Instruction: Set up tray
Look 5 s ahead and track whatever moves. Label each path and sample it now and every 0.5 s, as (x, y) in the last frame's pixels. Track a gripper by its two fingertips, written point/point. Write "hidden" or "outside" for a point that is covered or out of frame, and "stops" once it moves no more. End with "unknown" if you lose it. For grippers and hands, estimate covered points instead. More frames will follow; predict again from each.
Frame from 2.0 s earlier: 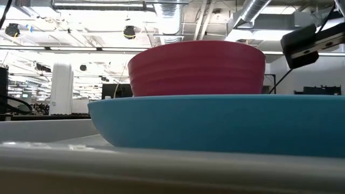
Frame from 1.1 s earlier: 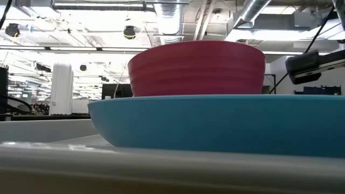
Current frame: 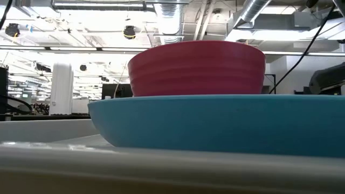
robot's right gripper: outside outside outside outside outside outside outside outside outside (323, 17)/(297, 29) (271, 12)/(255, 32)

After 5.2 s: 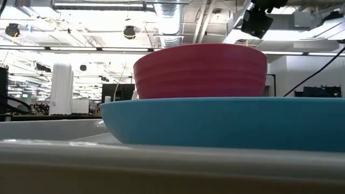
teal-handled utensil: hidden hidden hidden hidden hidden (23, 120) hidden hidden hidden hidden (36, 106)
robot's left gripper: outside outside outside (76, 19)/(85, 16) (59, 97)/(73, 93) (54, 118)/(66, 116) (53, 118)/(65, 115) (51, 111)/(62, 109) (54, 116)/(65, 114) (61, 131)/(73, 128) (74, 130)/(75, 130)
robot's right gripper: (258, 9)/(248, 31) outside/(244, 18) outside/(245, 18) (251, 1)/(247, 26) (242, 9)/(241, 31) (242, 9)/(241, 31) (242, 9)/(241, 31) (240, 7)/(239, 30) (237, 4)/(236, 27) stops

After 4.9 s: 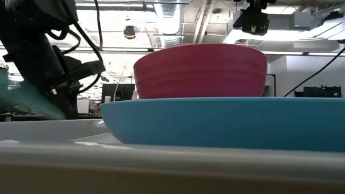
teal-handled utensil: (36, 105) (39, 111) (68, 43) hidden hidden hidden hidden hidden hidden hidden hidden
robot's left gripper: (74, 130)/(77, 129) (80, 122)/(80, 122) (99, 63)/(99, 63) outside outside outside outside outside outside outside outside
robot's right gripper: (236, 2)/(235, 26) (237, 1)/(236, 25) outside outside outside outside outside outside outside outside outside

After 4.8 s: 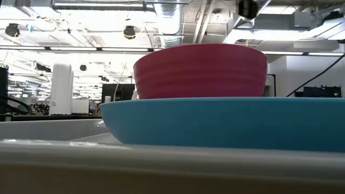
pink bowl: (201, 87) (201, 87) (201, 87) (201, 87) (201, 87) (201, 87) (198, 87) (190, 86) (181, 86) stops
blue plate: (240, 123) (240, 123) (240, 123) (240, 123) (240, 123) (240, 123) (237, 123) (229, 123) (218, 123) stops
light grey tray: (187, 152) (187, 152) (187, 152) (187, 152) (187, 152) (187, 152) (184, 152) (176, 153) (168, 154) stops
robot's right gripper: outside (280, 3)/(281, 7) outside outside outside outside outside outside outside outside outside/(325, 5)

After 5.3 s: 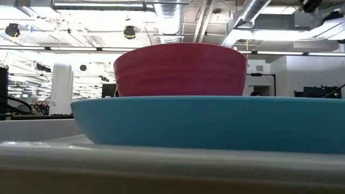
robot's left gripper: outside outside (77, 25)/(83, 11) (70, 50)/(80, 34) (78, 32)/(86, 16) outside outside outside outside (78, 22)/outside (79, 35)/(61, 17)
robot's right gripper: outside outside outside (275, 27)/(271, 36) (274, 28)/(270, 37) outside/(281, 3) outside outside outside outside outside/(289, 9)

